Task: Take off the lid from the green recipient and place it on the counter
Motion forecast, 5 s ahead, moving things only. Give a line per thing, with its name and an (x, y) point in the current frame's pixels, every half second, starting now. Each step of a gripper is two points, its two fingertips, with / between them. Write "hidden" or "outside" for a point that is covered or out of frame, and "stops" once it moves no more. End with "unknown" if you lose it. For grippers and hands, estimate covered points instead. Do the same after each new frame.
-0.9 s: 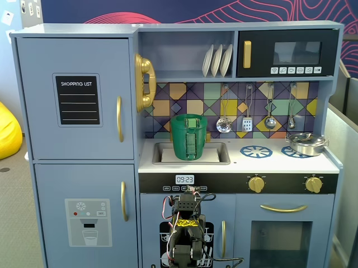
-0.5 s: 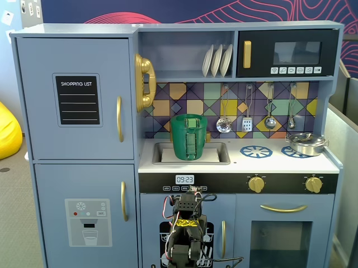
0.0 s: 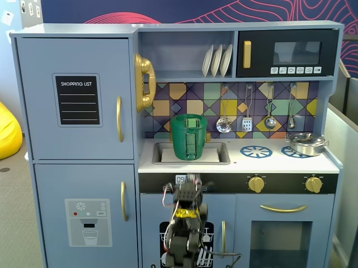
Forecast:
green plastic lid: (189, 121) (189, 121) (189, 121) (189, 121) (189, 121) (189, 121) (189, 121) (189, 117) (205, 112) (247, 117) (251, 137)
black robot gripper: (190, 202)/(195, 202) (183, 149)/(199, 149) (173, 133)/(201, 133) (174, 126)/(201, 125) (177, 124)/(200, 124) (179, 123)/(199, 123) (183, 123)/(198, 123) (186, 120)/(196, 119) (201, 115)/(211, 115) (239, 119)/(248, 121) (244, 137)/(253, 139)

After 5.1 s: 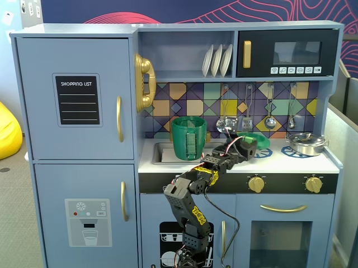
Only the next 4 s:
green plastic lid: (252, 141) (256, 154) stops
black robot gripper: (245, 141)/(254, 143) (248, 153)/(258, 155) (246, 154)/(257, 156) (239, 148)/(253, 147) (225, 152)/(238, 151) (203, 178)/(210, 179) (190, 203)/(195, 203) (189, 216)/(194, 216) (189, 216)/(194, 216)

